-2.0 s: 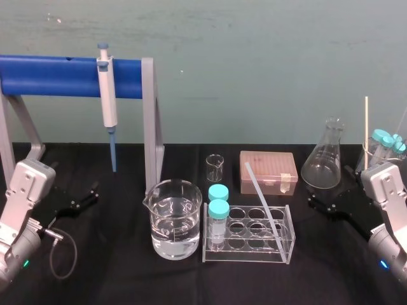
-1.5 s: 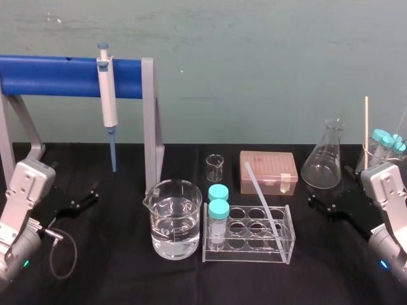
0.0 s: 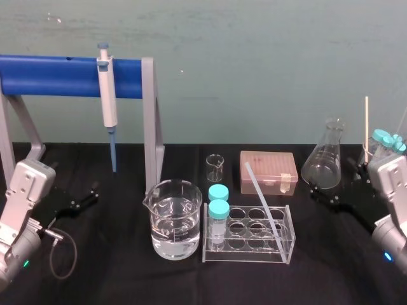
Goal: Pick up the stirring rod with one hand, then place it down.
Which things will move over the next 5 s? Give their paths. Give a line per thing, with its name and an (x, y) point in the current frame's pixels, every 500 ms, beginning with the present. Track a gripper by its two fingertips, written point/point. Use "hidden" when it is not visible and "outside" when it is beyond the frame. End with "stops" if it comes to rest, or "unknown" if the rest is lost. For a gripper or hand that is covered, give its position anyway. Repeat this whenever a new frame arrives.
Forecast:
translucent white stirring rod: (267, 212) (267, 212) (267, 212) (267, 212) (267, 212) (267, 209) (269, 199) (271, 189) (279, 169) (294, 134) (301, 117)
robot's right gripper: (310, 179)/(345, 161) (281, 179)/(311, 162) (252, 196)/(278, 176) (239, 195)/(264, 175) (238, 195)/(263, 176) (243, 190)/(258, 179) (251, 186)/(254, 184) (255, 176)/(258, 174) (270, 153)/(273, 151) (290, 117)/(293, 115) (302, 82)/(305, 79)

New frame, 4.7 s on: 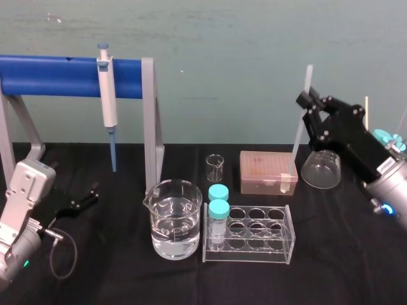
translucent white stirring rod: (301, 121) (301, 115) (301, 110) (299, 111) (299, 111) (298, 113) (299, 113) (299, 113) (298, 123) (296, 134) (292, 151)
robot's right gripper: (301, 92)/(304, 90) (301, 81)/(305, 79) (300, 83)/(303, 81) (299, 84)/(302, 82) (298, 84)/(301, 82) (297, 85)/(301, 83) (298, 85)/(301, 83) (298, 86)/(301, 84) (299, 86)/(303, 84) (298, 98)/(301, 96) (291, 137)/(293, 135)

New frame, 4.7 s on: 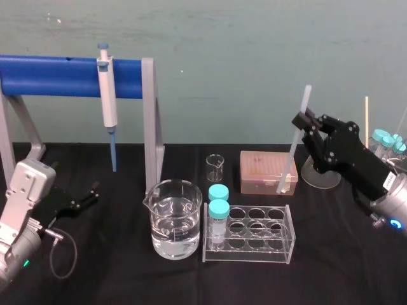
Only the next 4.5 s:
translucent white stirring rod: (295, 139) (290, 159) (286, 179) (281, 198) (277, 207) (278, 210) (270, 210) stops
robot's right gripper: (296, 114)/(299, 111) (289, 149)/(291, 147) (284, 159)/(286, 156) (277, 175)/(279, 173) (272, 184)/(274, 182) (271, 186)/(273, 184) (266, 188)/(274, 180) (264, 183)/(283, 166) (298, 175)/(332, 166) (298, 181)/(332, 172)

